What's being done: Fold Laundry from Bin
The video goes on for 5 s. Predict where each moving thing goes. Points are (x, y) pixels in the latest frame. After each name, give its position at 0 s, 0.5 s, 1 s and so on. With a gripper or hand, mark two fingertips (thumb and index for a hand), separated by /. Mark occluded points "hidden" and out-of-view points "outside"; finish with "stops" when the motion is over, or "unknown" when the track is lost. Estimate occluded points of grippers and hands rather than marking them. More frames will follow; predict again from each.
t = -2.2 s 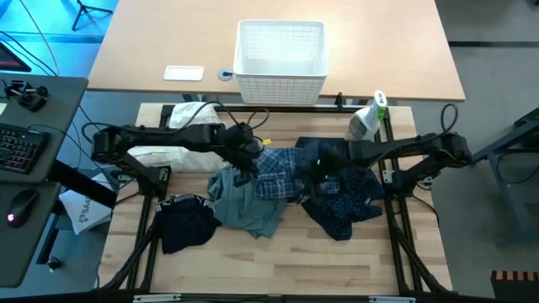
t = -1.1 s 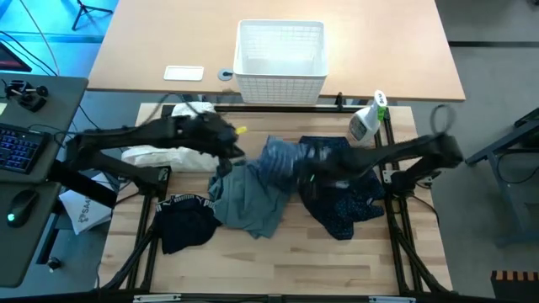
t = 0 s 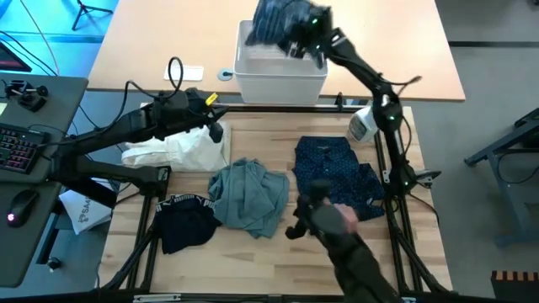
blue plaid garment: (278, 24) (277, 46) (277, 65) stops
navy dotted shirt: (336, 184) (336, 184) (336, 184) (336, 184) (336, 184) (336, 184) (336, 184) (333, 189) (329, 194) (327, 197) (326, 193)
human hand: (322, 215)/(334, 205) (323, 226)/(337, 214) (327, 243)/(341, 230) (339, 288)/(351, 274) outside outside outside outside outside outside outside
robot's left gripper: (229, 107)/(229, 107) (228, 105)/(228, 105) (227, 105)/(227, 105) (223, 92)/(223, 92) (219, 107)/(219, 107) (214, 118)/(214, 118) (211, 124)/(211, 124) (219, 135)/(219, 135) (232, 143)/(232, 143) (241, 168)/(241, 168) (242, 176)/(242, 176)
robot's right gripper: (291, 29)/(291, 29) (280, 64)/(282, 58) (286, 53)/(291, 42) (296, 40)/(301, 32) (276, 127)/(279, 120) (294, 179)/(299, 172) (327, 167)/(334, 163) (304, 191)/(305, 190) (314, 168)/(317, 166) (323, 163)/(327, 160) (319, 164)/(319, 164)

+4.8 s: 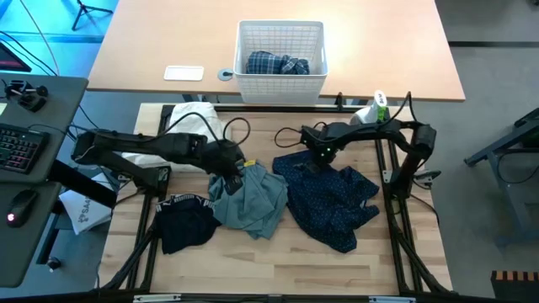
navy dotted shirt: (327, 197) (325, 186) (322, 176) (320, 165) (312, 188) (302, 189) (302, 189) (308, 179) (314, 170) (317, 168) (320, 166)
robot's left gripper: (242, 176)/(242, 176) (250, 168)/(250, 169) (273, 118)/(276, 128) (264, 117)/(268, 127) (240, 125)/(244, 134) (240, 152)/(243, 161) (246, 157)/(249, 166) (247, 157)/(251, 165) (241, 150)/(246, 158) (271, 136)/(275, 144) (289, 151)/(291, 156)
robot's right gripper: (320, 166)/(321, 165) (318, 144)/(318, 144) (332, 110)/(332, 110) (335, 108)/(335, 108) (267, 192)/(267, 191) (272, 192)/(272, 188) (293, 161)/(298, 156) (291, 163)/(291, 163) (323, 121)/(323, 121) (333, 110)/(333, 110) (330, 119)/(330, 119)

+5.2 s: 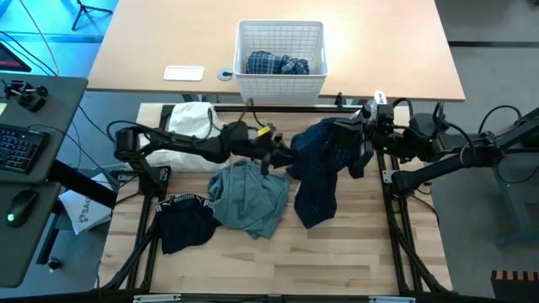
navy dotted shirt: (322, 165) (303, 169) (275, 191) (271, 191) (281, 184) (290, 177) (300, 181) (309, 187) (306, 191) (294, 194) (290, 195)
robot's left gripper: (302, 156)/(301, 160) (262, 141)/(262, 142) (229, 189)/(229, 189) (209, 196)/(209, 197) (225, 185)/(226, 189) (237, 160)/(238, 163) (254, 138)/(256, 146) (290, 153)/(290, 163) (262, 145)/(263, 154) (212, 160)/(216, 167) (219, 163)/(224, 169)
robot's right gripper: (329, 122)/(329, 122) (316, 147)/(316, 146) (294, 207)/(298, 200) (275, 185)/(279, 181) (266, 193)/(267, 189) (291, 158)/(291, 158) (367, 121)/(367, 121) (351, 132)/(351, 132) (276, 147)/(276, 147) (260, 161)/(264, 153) (305, 180)/(308, 169)

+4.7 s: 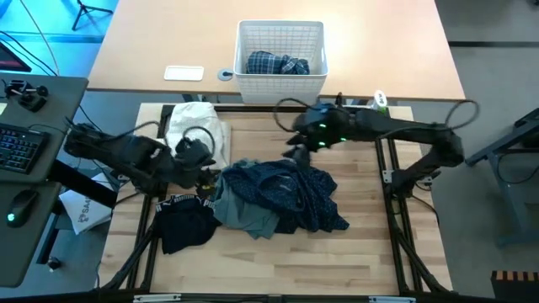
navy dotted shirt: (290, 195) (290, 195) (293, 195) (292, 194) (284, 193) (284, 189) (286, 177) (301, 180) (308, 194) (302, 205) (299, 201)
robot's left gripper: (216, 162)/(220, 170) (225, 165)/(231, 170) (247, 176)/(248, 177) (253, 153)/(253, 153) (243, 155)/(243, 155) (243, 154)/(243, 154) (224, 125)/(224, 125) (207, 165)/(207, 165) (237, 103)/(237, 103) (237, 140)/(237, 140) (238, 114)/(238, 114)
robot's right gripper: (283, 157)/(287, 146) (309, 189)/(312, 181) (308, 193)/(312, 184) (314, 198)/(317, 187) (297, 213)/(300, 202) (287, 191)/(287, 191) (329, 153)/(329, 153) (451, 170)/(450, 168) (349, 101)/(349, 100) (320, 135)/(321, 135) (333, 104)/(341, 102)

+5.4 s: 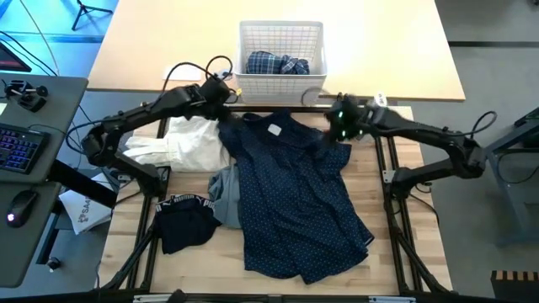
gray-green garment: (248, 198) (248, 198) (248, 198) (248, 198) (248, 198) (248, 198) (248, 198) (240, 197) (208, 180) (192, 200) (192, 221)
robot's left gripper: (225, 113)/(229, 115) (235, 151)/(239, 154) (231, 163)/(234, 168) (218, 145)/(222, 149) (219, 147)/(223, 151) (213, 187)/(218, 191) (219, 180)/(230, 183) (228, 187)/(229, 187) (188, 160)/(189, 160) (183, 180)/(183, 180) (155, 212)/(158, 217)
robot's right gripper: (317, 141)/(323, 136) (321, 152)/(326, 150) (318, 159)/(318, 159) (327, 130)/(327, 130) (347, 97)/(354, 93) (314, 160)/(321, 153) (302, 176)/(308, 169) (303, 178)/(309, 172) (303, 182)/(309, 175) stops

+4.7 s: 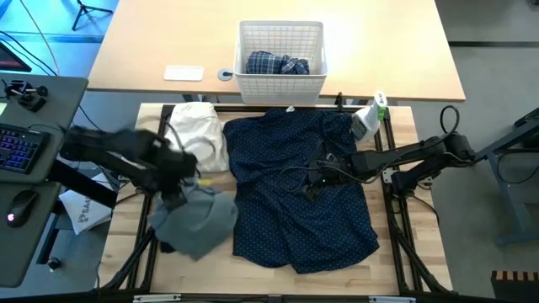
navy dotted shirt: (300, 189) (307, 189) (314, 188) (320, 188) (322, 189) (323, 189) (323, 189) (323, 189) (319, 187) (313, 186) (310, 186)
robot's left gripper: (175, 202)/(175, 202) (155, 212)/(159, 219) (209, 154)/(214, 159) (224, 148)/(230, 154) (240, 156)/(246, 161) (282, 143)/(282, 143) (248, 152)/(250, 156) (263, 160)/(263, 161) (245, 116)/(245, 116) (238, 111)/(238, 111) (223, 122)/(223, 122)
robot's right gripper: (302, 184)/(307, 176) (301, 196)/(305, 188) (327, 205)/(332, 202) (341, 196)/(344, 195) (312, 191)/(318, 189) (298, 183)/(303, 183) (302, 176)/(308, 176) (299, 177)/(305, 177) (287, 216)/(290, 210) (265, 249)/(265, 241) (254, 252)/(253, 239)

